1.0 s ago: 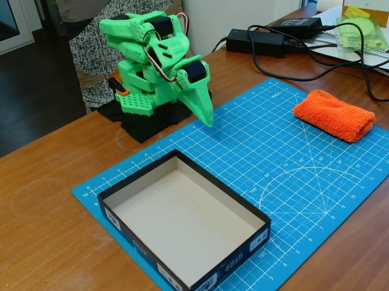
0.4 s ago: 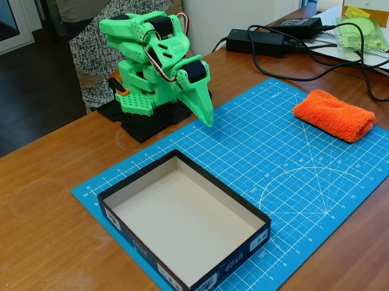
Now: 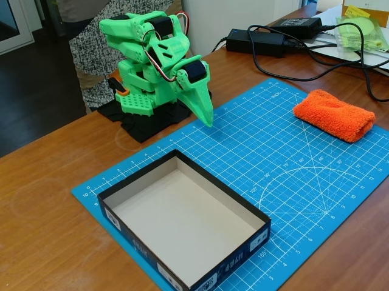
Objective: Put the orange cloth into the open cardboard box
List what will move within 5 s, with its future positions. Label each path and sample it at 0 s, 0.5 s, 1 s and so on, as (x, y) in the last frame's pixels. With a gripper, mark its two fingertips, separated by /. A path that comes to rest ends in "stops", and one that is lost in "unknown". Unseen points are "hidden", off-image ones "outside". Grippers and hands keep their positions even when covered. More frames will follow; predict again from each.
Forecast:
orange cloth: (334, 115) (334, 115) (334, 115) (334, 115) (334, 116) (336, 116) (337, 117) (325, 108) (305, 93) (284, 77) (218, 109)
green robot gripper: (208, 126)/(211, 126) (208, 126)/(211, 126) (208, 126)/(211, 126) (213, 107)/(216, 107) (233, 85)/(240, 82) (263, 99)/(279, 91) (293, 114)/(318, 100) (296, 104)/(323, 92) (281, 80)/(305, 72) (266, 55)/(287, 52) (211, 78)/(228, 85)

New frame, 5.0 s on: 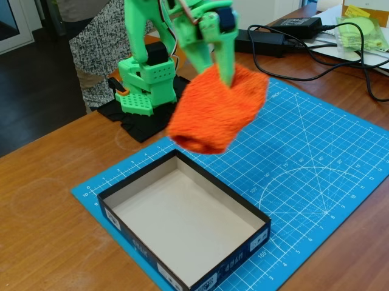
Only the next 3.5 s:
orange cloth: (218, 109) (162, 153) (163, 187) (171, 206) (174, 212) stops
green robot gripper: (211, 78)/(228, 85) (162, 121)/(176, 133) (163, 156)/(176, 167) (170, 169)/(188, 179) (189, 143)/(211, 142) (208, 84)/(215, 74) (208, 105)/(211, 100) (204, 130)/(207, 130)

